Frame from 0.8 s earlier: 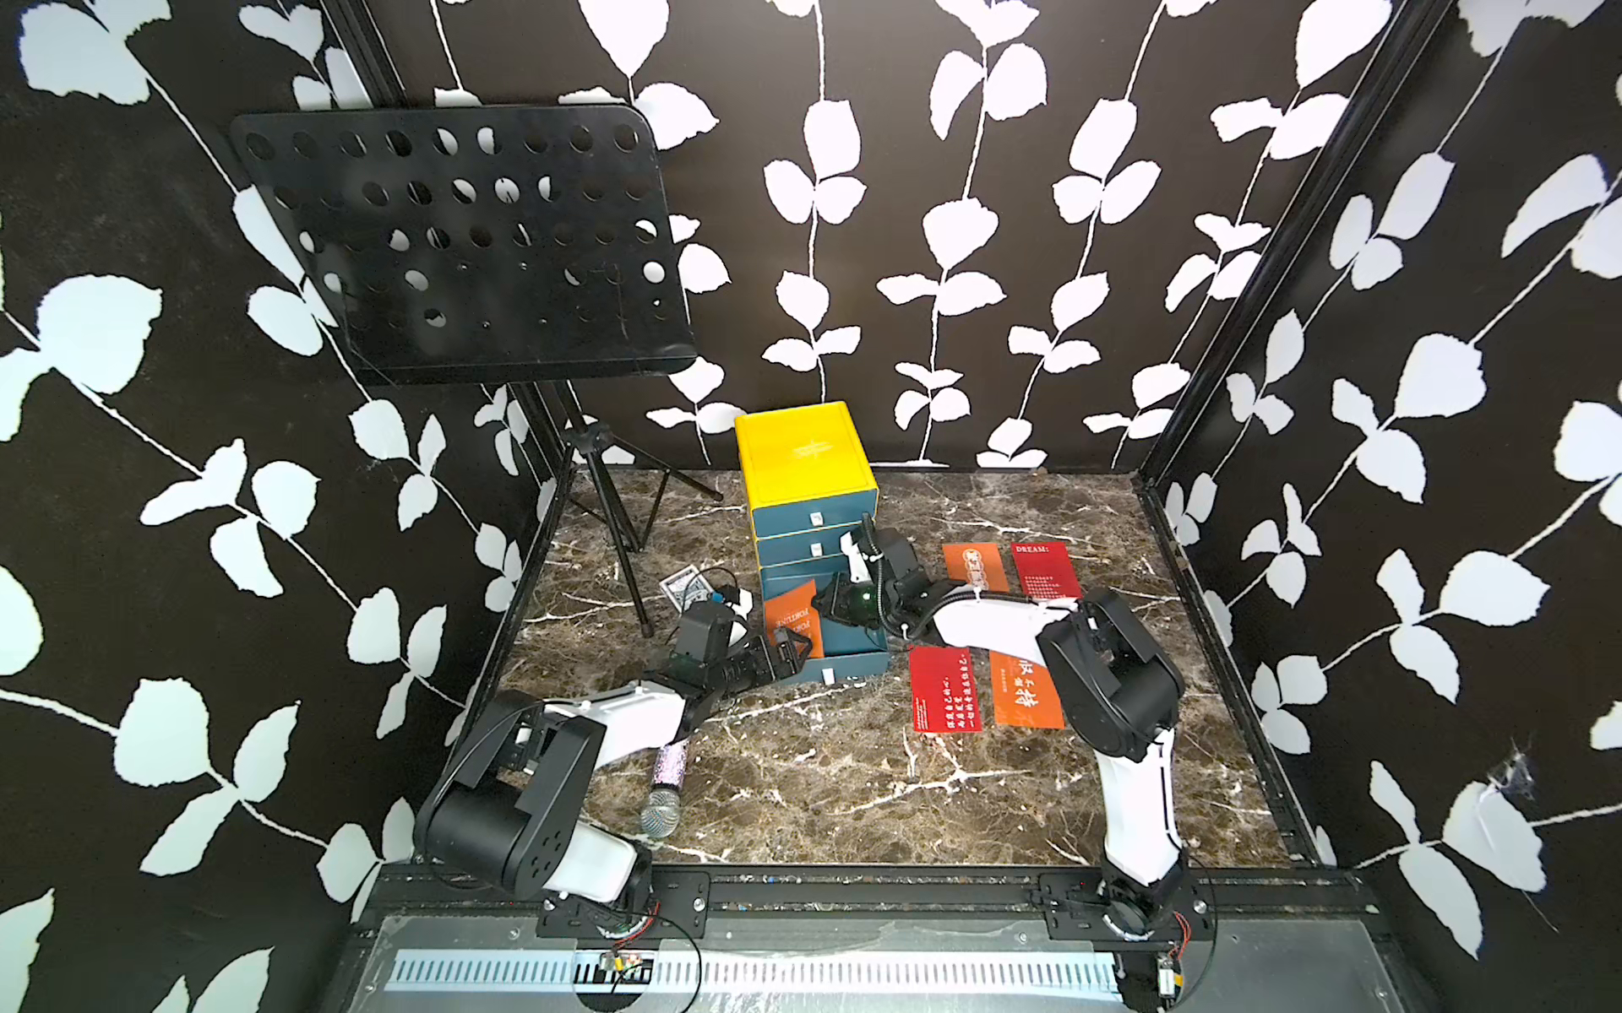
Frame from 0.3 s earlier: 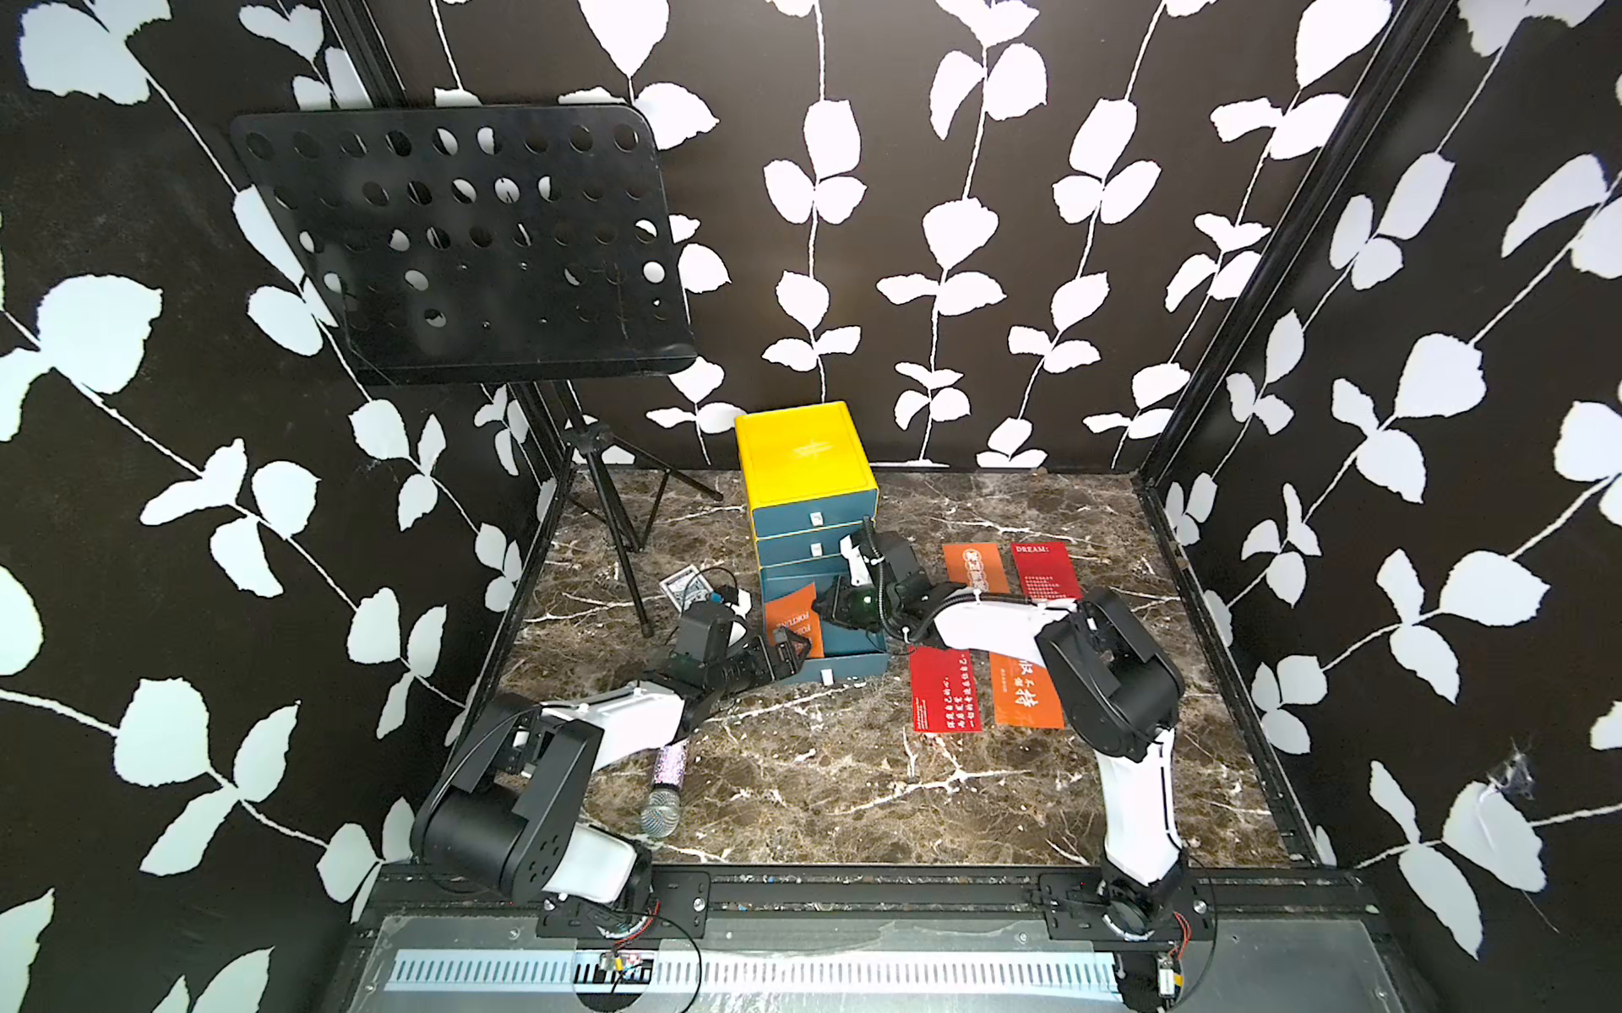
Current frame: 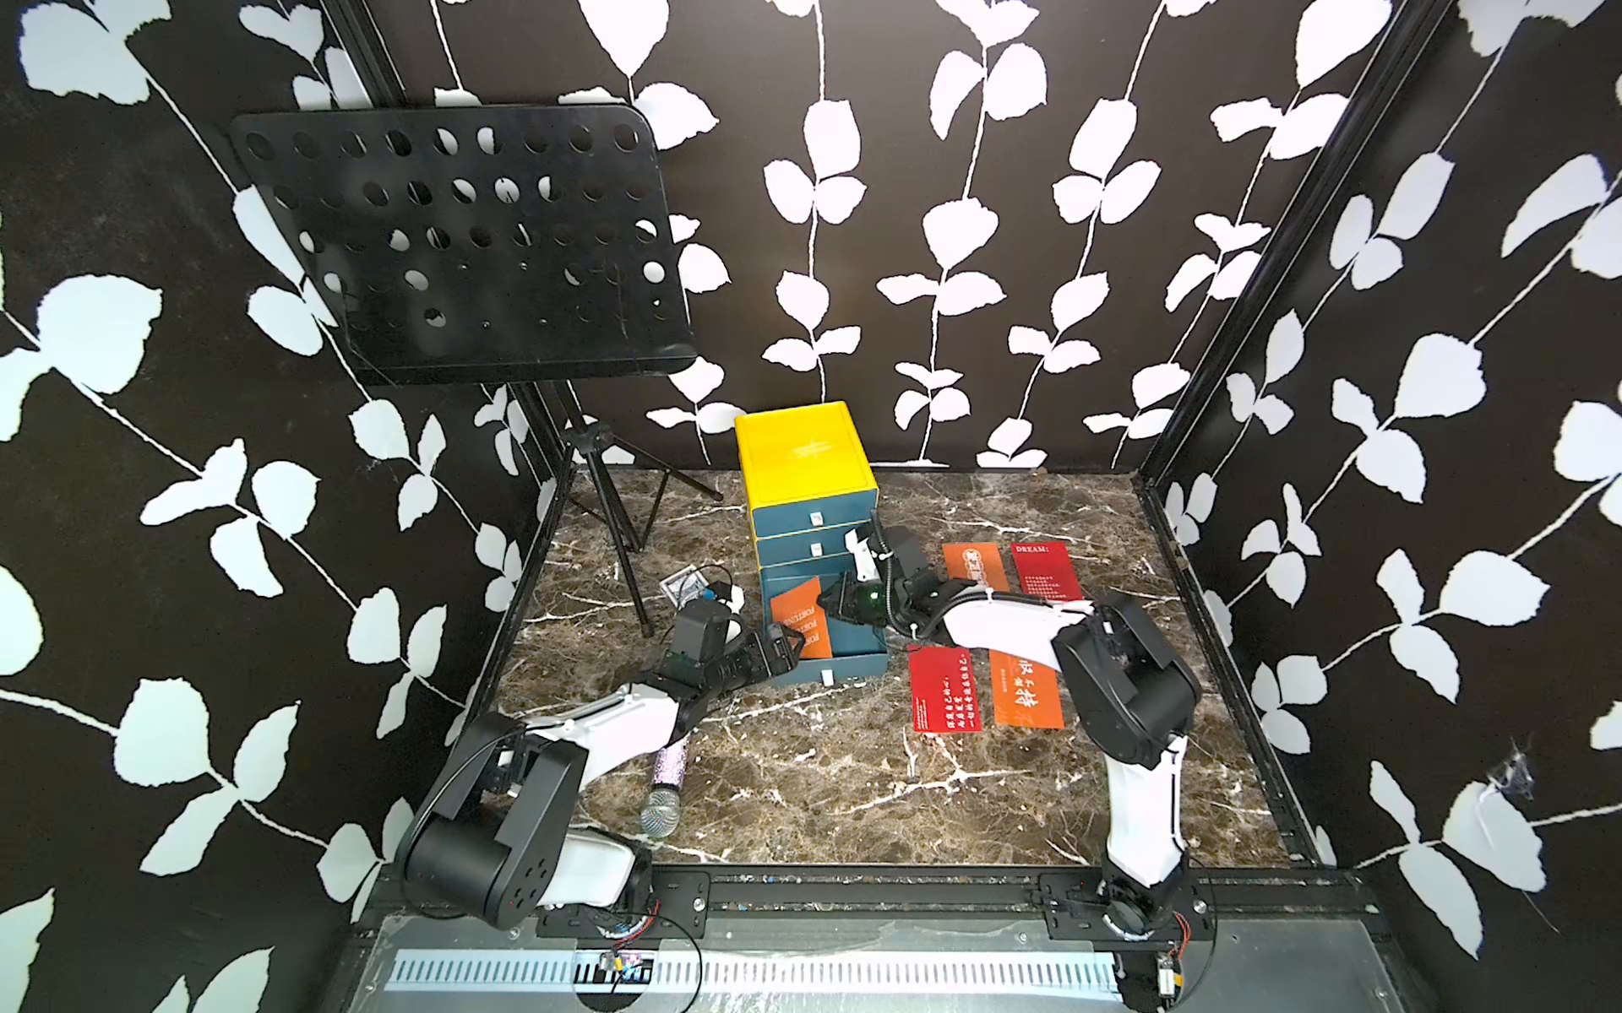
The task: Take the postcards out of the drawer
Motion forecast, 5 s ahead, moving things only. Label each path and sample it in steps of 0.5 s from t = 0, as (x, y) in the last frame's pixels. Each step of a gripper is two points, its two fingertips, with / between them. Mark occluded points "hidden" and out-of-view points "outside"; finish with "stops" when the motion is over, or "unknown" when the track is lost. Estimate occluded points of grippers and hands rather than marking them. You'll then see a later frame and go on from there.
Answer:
orange postcard with white text: (798, 620) (820, 616) (802, 617) (793, 619) (793, 620) (811, 613) (864, 610) (945, 579) (934, 573) (910, 573) (902, 577)
left gripper: (803, 643)/(793, 631) (794, 639)/(784, 626) (802, 633)/(790, 618) (807, 631)/(795, 615) (808, 631)/(796, 615) (798, 631)/(788, 615) (791, 620)/(778, 603) (786, 613)/(773, 598) stops
right gripper: (819, 600)/(821, 593) (835, 593)/(838, 588) (817, 598)/(821, 589) (802, 605)/(809, 593) (800, 606)/(806, 597) (824, 593)/(826, 588) (879, 590)/(882, 585) (960, 562)/(963, 557) (946, 554)/(949, 549) (921, 555)/(924, 550) (914, 562)/(919, 555)

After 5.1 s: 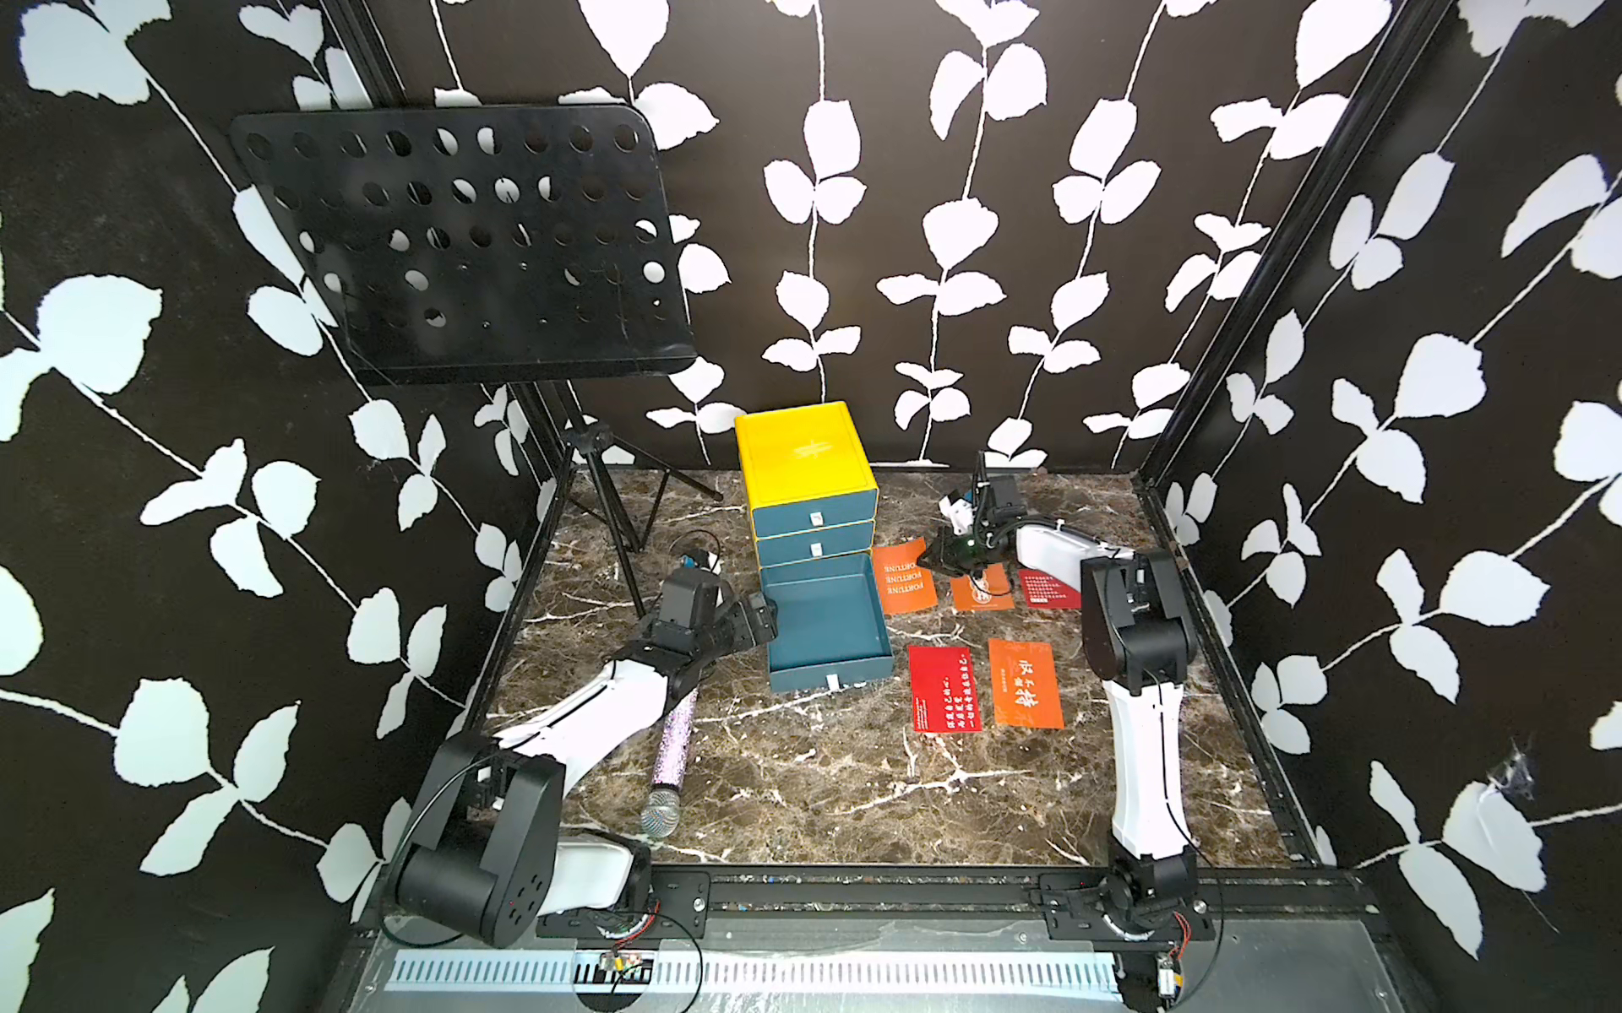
teal drawer: (826, 628) (826, 628) (826, 628) (826, 628) (824, 616) (820, 593) (814, 562) (808, 542) stops
left gripper: (775, 613)/(763, 598) (775, 613)/(763, 598) (766, 615)/(756, 598) (763, 619)/(753, 601) (765, 622)/(755, 605) (769, 631)/(759, 613) (760, 631)/(753, 613) (760, 633)/(750, 615) (760, 633)/(750, 615) (732, 624)/(658, 620) (697, 623)/(591, 626)
right gripper: (915, 562)/(920, 555) (928, 557)/(933, 547) (908, 633)/(915, 623) (871, 690)/(877, 680) (837, 677)/(842, 667) (819, 647)/(826, 637) (803, 608)/(814, 600) (791, 588)/(801, 580) (788, 585)/(798, 577) (902, 580)/(914, 571) (1034, 598)/(1047, 588)

